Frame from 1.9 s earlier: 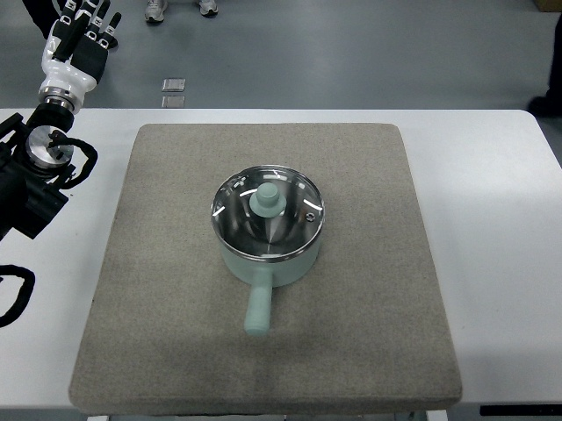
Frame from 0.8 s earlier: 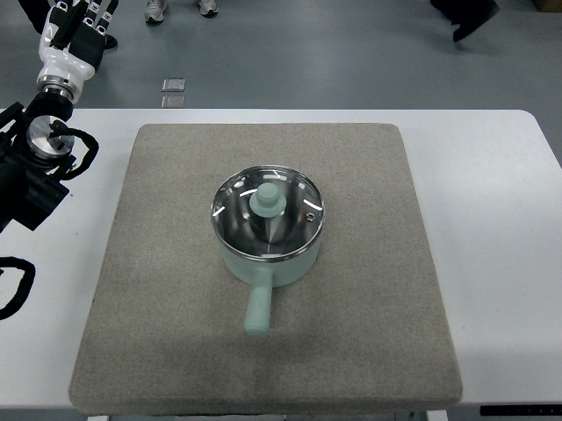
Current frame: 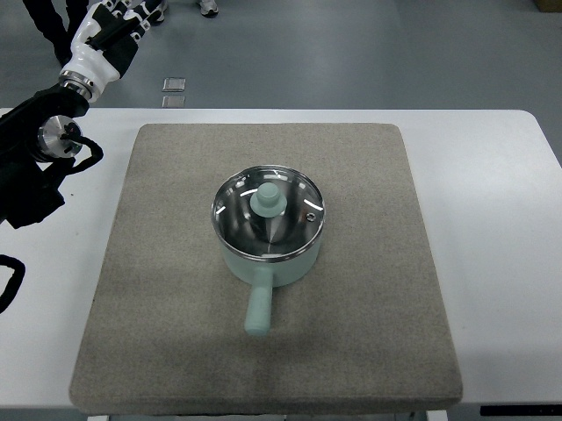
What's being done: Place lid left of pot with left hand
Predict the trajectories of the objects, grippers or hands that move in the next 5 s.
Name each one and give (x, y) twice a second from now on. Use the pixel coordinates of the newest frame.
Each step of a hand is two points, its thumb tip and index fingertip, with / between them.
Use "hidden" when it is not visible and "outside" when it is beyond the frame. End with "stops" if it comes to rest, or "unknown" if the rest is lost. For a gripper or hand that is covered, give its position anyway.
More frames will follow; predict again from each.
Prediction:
white and black robot hand: (136, 21)/(132, 0) (226, 12)/(211, 1) (231, 79)/(254, 58) (237, 146)/(297, 116) (241, 187)/(321, 157) (241, 193)/(317, 174) (242, 199)/(313, 191) (243, 200)/(310, 193) (241, 206)/(307, 200) (247, 203)/(296, 200) (254, 201)/(285, 201)

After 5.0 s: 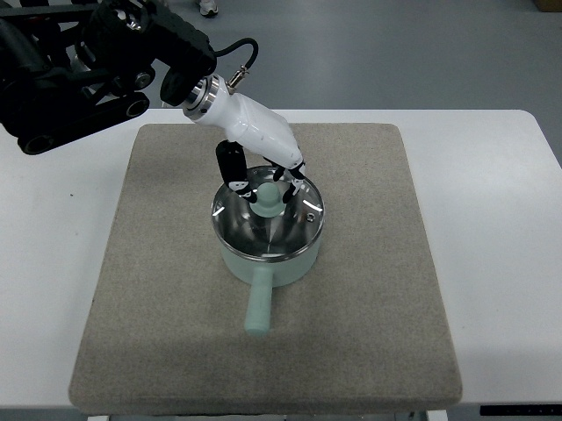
glass lid with green knob: (268, 212) (268, 212) (270, 208) (243, 191) (197, 168) (150, 144) (123, 168) (135, 182) (162, 197) (164, 194) (164, 192)
white and black robot hand: (254, 201)/(284, 201) (254, 201)/(284, 201) (257, 194)/(286, 195) (231, 176)/(258, 175) (185, 154)/(211, 151) (138, 132)/(163, 126) (112, 158)/(135, 152) (122, 175)/(145, 168) (148, 190)/(170, 183) (150, 187)/(171, 180) (156, 171)/(180, 155)

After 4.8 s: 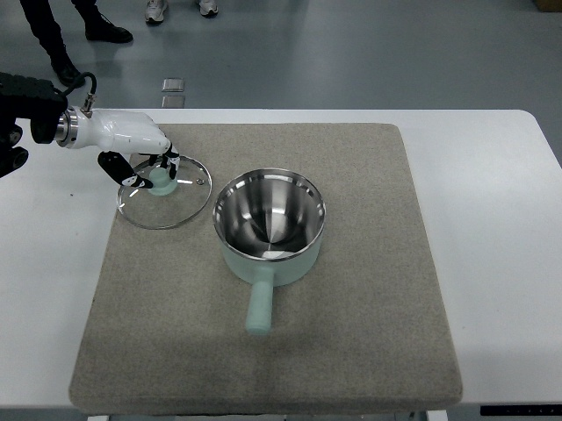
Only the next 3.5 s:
white and black robot hand: (151, 185)/(172, 178) (163, 151)/(191, 124) (176, 118)/(211, 69) (186, 90)/(227, 25) outside outside outside (54, 2)/(35, 0)

